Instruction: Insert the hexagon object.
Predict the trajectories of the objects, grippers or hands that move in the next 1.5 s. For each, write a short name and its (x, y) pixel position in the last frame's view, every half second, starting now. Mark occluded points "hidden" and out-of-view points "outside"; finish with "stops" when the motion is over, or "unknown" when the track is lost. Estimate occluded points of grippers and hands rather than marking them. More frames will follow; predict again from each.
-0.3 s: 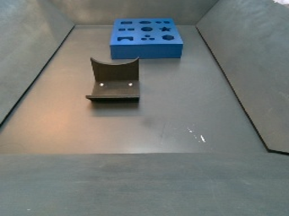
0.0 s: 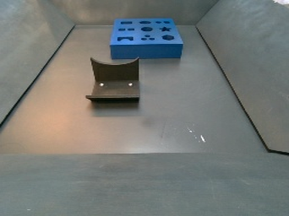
green hexagonal peg: hidden (160, 4) (170, 18) (169, 22)

